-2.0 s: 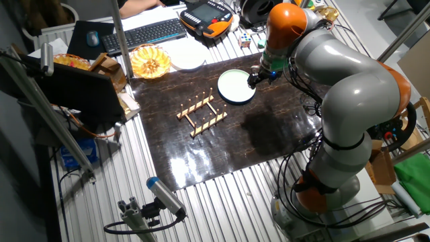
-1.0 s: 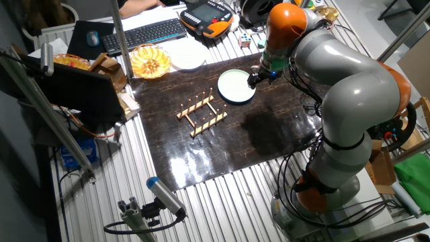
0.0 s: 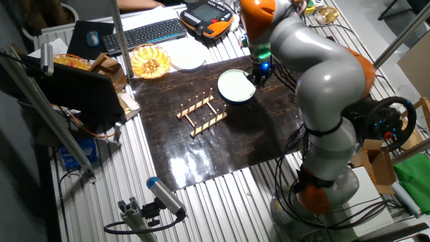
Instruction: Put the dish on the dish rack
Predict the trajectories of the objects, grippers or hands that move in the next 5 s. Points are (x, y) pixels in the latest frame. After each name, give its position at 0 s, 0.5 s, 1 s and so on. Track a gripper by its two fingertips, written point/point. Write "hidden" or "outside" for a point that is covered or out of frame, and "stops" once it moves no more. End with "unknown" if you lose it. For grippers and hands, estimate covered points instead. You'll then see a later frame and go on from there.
gripper: (258, 88)/(262, 86) (260, 87)/(260, 87) (260, 87)/(260, 87) (259, 87)/(259, 87) (259, 87)/(259, 87) (256, 87)/(259, 86) (241, 86)/(247, 85) (229, 86)/(235, 84) (229, 86)/(233, 84) (229, 86)/(232, 85) (222, 91)/(229, 88)

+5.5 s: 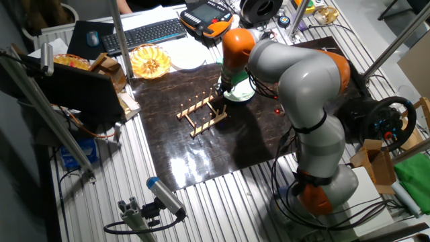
pale green dish: (236, 86) (236, 86) (236, 86) (238, 86) (239, 85) (240, 85) (244, 84) (247, 83) (251, 81) stops
gripper: (220, 96)/(226, 92) (219, 98)/(225, 94) (219, 98)/(226, 95) (221, 98)/(226, 95) (224, 94)/(225, 94) (226, 90)/(227, 90) (230, 87)/(230, 87) (237, 81)/(237, 80) stops

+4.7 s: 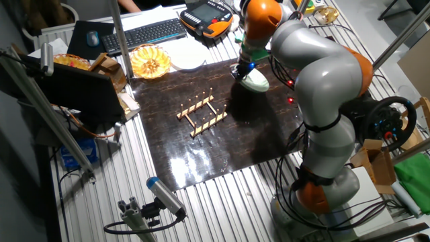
pale green dish: (252, 79) (247, 79) (242, 80) (232, 83) (223, 87) (221, 89) (220, 92) (221, 93) (221, 92) (218, 94) (214, 97)
gripper: (237, 81)/(237, 80) (236, 81)/(237, 81) (227, 73)/(227, 73) (217, 75)/(218, 75) (208, 77)/(209, 77) (205, 78)/(205, 78) (205, 80)/(205, 80) (205, 81)/(205, 81) (205, 81)/(206, 81) (202, 81)/(203, 82) (199, 84)/(199, 84)

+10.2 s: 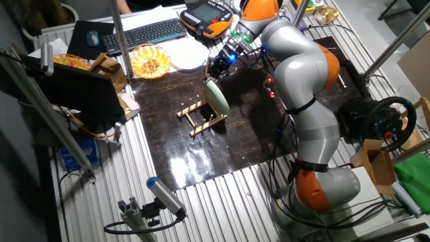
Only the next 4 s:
gripper: (206, 82)/(206, 82) (205, 82)/(206, 82) (204, 81)/(206, 82) (204, 79)/(207, 81) (205, 78)/(208, 80) (205, 77)/(209, 79) (207, 75)/(210, 77) (214, 72)/(214, 72) (222, 72)/(222, 72)

